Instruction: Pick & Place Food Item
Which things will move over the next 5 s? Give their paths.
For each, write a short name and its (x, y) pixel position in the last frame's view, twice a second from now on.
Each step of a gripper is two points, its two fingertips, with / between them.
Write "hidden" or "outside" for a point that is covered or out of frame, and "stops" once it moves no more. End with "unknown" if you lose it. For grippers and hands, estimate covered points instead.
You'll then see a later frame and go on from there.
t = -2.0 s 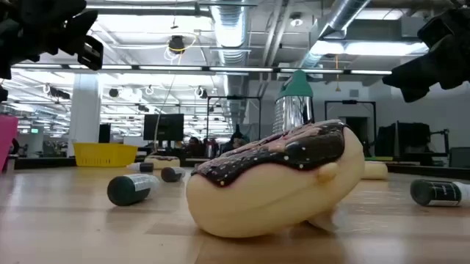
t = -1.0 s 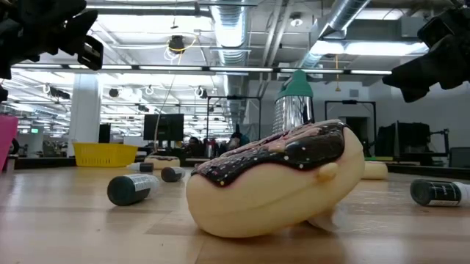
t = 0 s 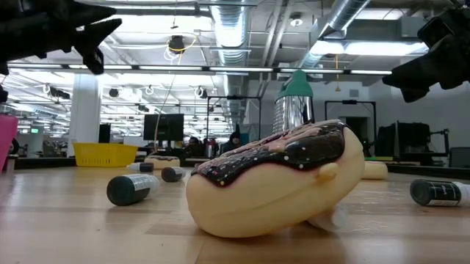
robot's left gripper: (125, 24)/(121, 16) (146, 65)/(146, 57) outside outside outside outside outside (239, 45)/(215, 15) (268, 88)/(243, 71) (280, 117)/(268, 116) (277, 130)/(257, 128)
robot's right gripper: (393, 68)/(385, 75) (393, 68)/(385, 75) (391, 64)/(383, 70) (386, 2)/(379, 18) outside outside outside outside outside outside outside

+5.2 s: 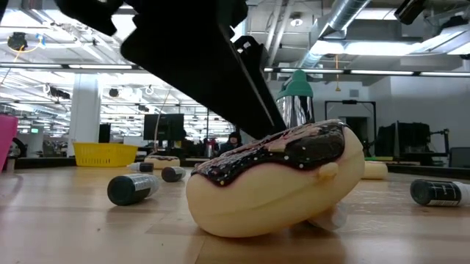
chocolate sprinkled toy donut: (275, 178) (275, 178) (274, 177) (297, 114) (282, 60) (206, 59) (128, 77) (113, 118) (114, 133) (117, 133) (114, 146)
black dropper bottle with white cap: (318, 206) (321, 206) (325, 205) stops
robot's left gripper: (279, 132)/(262, 132) (285, 160)/(269, 172) (281, 164)/(274, 168) (296, 120)/(297, 117) (281, 57)/(286, 52) (182, 60)/(187, 59) (116, 73)/(122, 74) (105, 121)/(111, 121) (106, 135)/(112, 134) (107, 135)/(113, 133) (104, 135)/(118, 131)

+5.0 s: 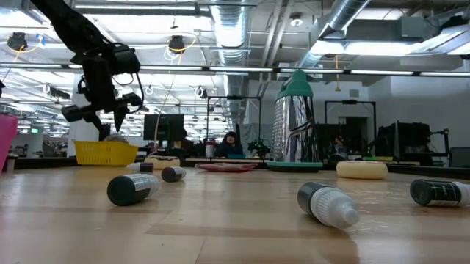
robot's left gripper: (104, 135)/(117, 131) (115, 130)/(126, 124) (151, 115)/(162, 108) (172, 107)/(175, 108) (170, 124)/(168, 125) (167, 143)/(160, 145) (163, 147)/(156, 149) (165, 154)/(158, 156) (164, 157)/(158, 160) (164, 157)/(159, 159) (160, 158)/(155, 160)

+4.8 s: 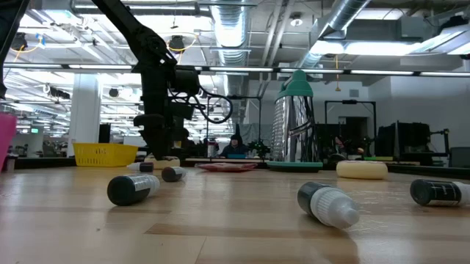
dark frosted toy donut: (162, 162) (162, 162) (163, 162) (166, 161) (167, 162) (167, 162) (171, 158) (178, 152) (154, 130) (124, 129) (113, 136)
robot's left gripper: (164, 157)/(159, 159) (161, 158)/(157, 159) (166, 157)/(162, 159) (176, 162)/(173, 164) (170, 158)/(168, 160) (168, 158)/(168, 160) (167, 165)/(167, 167) (171, 161)/(173, 161) (161, 129)/(164, 130) (120, 127)/(125, 129) (115, 138)/(119, 140)

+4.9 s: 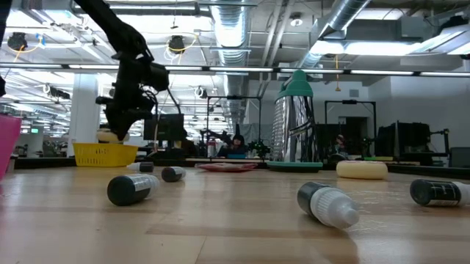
dark frosted toy donut: (113, 136) (112, 137) (109, 147) (105, 146) (100, 145) stops
robot's left gripper: (116, 137)/(120, 139) (115, 138)/(121, 141) (113, 138)/(121, 141) (107, 137)/(114, 141) (109, 126)/(116, 129) (101, 124)/(107, 127) (96, 127)/(101, 130) (100, 133)/(105, 137) (163, 98)/(167, 94) (181, 82)/(186, 77) (184, 72)/(191, 64)
robot's right gripper: outside outside outside outside outside outside outside outside outside outside (362, 69)/(375, 78)

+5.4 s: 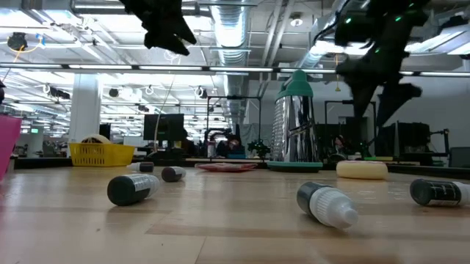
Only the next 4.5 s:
pale toy donut: (362, 169) (362, 169) (361, 169) (363, 169) (348, 135) (328, 94) (296, 72) (286, 56) (282, 54) (276, 54)
robot's left gripper: (189, 54)/(195, 43) (189, 46)/(194, 34) (189, 45)/(195, 32) (190, 45)/(196, 32) (188, 46)/(193, 33) (196, 57)/(206, 31) (259, 56)/(268, 25) (263, 61)/(272, 31) (264, 58)/(273, 28) (265, 57)/(272, 32)
robot's right gripper: (356, 119)/(377, 124) (368, 158)/(388, 161) (360, 162)/(381, 166) (369, 173)/(389, 175) (359, 166)/(366, 169) (329, 96)/(332, 99) (294, 71)/(297, 75) (285, 58)/(288, 63) (281, 58)/(284, 63) (276, 59)/(279, 64)

